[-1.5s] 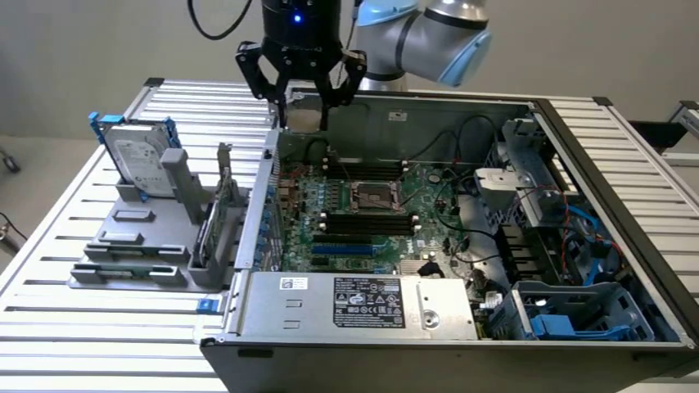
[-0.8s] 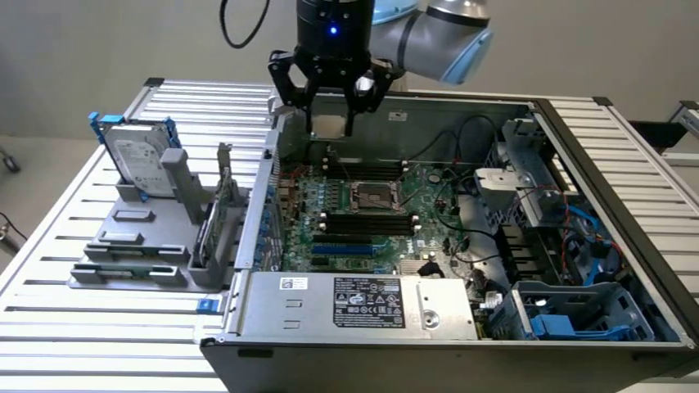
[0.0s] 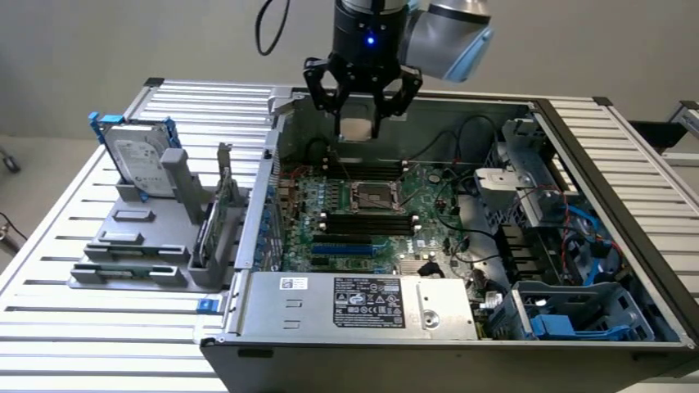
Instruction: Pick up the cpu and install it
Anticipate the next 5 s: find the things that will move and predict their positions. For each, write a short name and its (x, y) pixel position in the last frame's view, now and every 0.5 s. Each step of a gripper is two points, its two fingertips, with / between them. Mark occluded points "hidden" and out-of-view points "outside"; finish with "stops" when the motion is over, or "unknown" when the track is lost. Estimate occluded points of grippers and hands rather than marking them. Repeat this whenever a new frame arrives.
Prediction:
square silver CPU: (355, 130) (365, 130) (376, 131) (380, 134) (382, 138) (385, 142) stops
gripper: (373, 135)/(340, 133) (386, 134)/(355, 133) (392, 135)/(362, 133) (397, 139)/(367, 137) (400, 144)/(371, 142) (400, 147)/(371, 146) stops

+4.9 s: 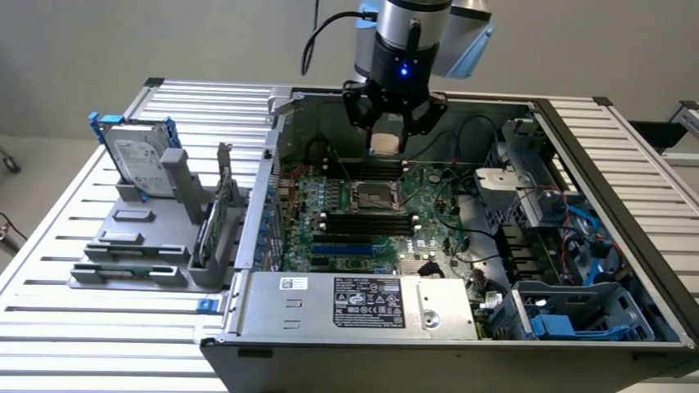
square silver CPU: (384, 144) (385, 145) (385, 147) (386, 148) (386, 149) (387, 151) (387, 154) (387, 156) (387, 159) stops
gripper: (399, 149)/(370, 146) (400, 150)/(371, 145) (400, 152)/(372, 145) (401, 154)/(373, 146) (401, 156)/(375, 146) (402, 159)/(376, 148) (402, 162)/(377, 149) (401, 165)/(379, 151) (401, 168)/(380, 153) (401, 172)/(381, 156) (400, 175)/(383, 158)

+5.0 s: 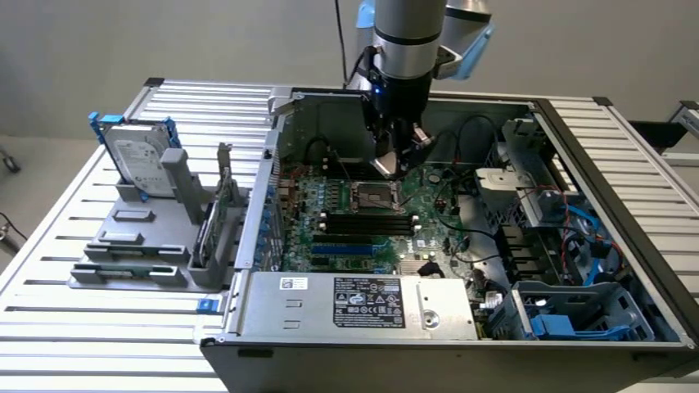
square silver CPU: (387, 164) (386, 165) (386, 166) (386, 167) (385, 168) (385, 168) (384, 169) (383, 170) (382, 173) (380, 176) (375, 179)
gripper: (400, 175)/(383, 158) (399, 177)/(384, 159) (398, 178)/(385, 160) (396, 179)/(384, 160) (393, 180)/(383, 160) (391, 180)/(382, 161) (389, 182)/(382, 162) (388, 183)/(383, 163) (386, 186)/(383, 166) (381, 190)/(379, 170) (374, 193)/(373, 173)

